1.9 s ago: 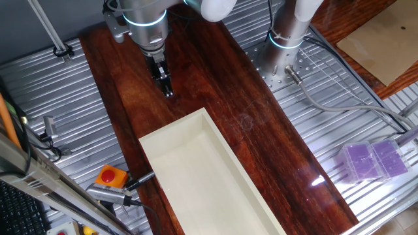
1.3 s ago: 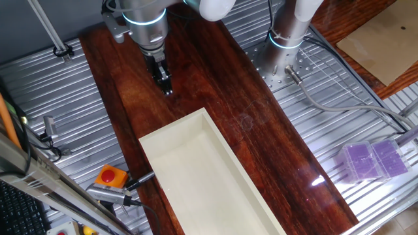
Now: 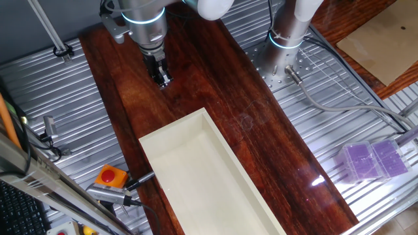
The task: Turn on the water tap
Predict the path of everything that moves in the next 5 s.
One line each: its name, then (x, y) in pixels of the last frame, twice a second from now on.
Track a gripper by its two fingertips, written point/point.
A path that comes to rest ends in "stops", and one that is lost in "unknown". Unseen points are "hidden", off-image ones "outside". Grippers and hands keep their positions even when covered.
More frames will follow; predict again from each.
gripper: (159, 87)/(159, 87) (159, 87)/(159, 87) (159, 87)/(159, 87) (160, 86)/(160, 86) (160, 87)/(160, 87) (176, 94)/(176, 94) (180, 96)/(180, 96) (183, 99)/(183, 99) (191, 106)/(191, 106) (191, 106)/(191, 106) (192, 112)/(192, 112)

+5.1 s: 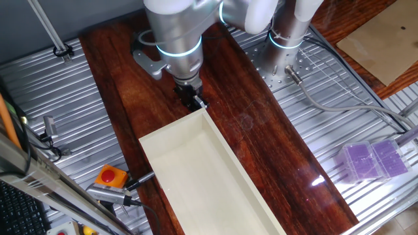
gripper: (192, 115)/(192, 115) (189, 120)/(189, 120) (185, 122)/(185, 122) (182, 125)/(182, 125) (181, 127)/(181, 127) (181, 128)/(181, 128) (178, 133)/(178, 133) (177, 139)/(177, 139) (175, 133)/(175, 133) (172, 119)/(172, 119) (174, 112)/(174, 112)

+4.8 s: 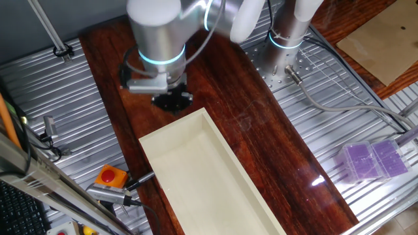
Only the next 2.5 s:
gripper: (172, 114)/(172, 114) (173, 112)/(173, 112) (171, 109)/(171, 109) (161, 101)/(161, 101) (161, 99)/(161, 99) (152, 84)/(152, 84)

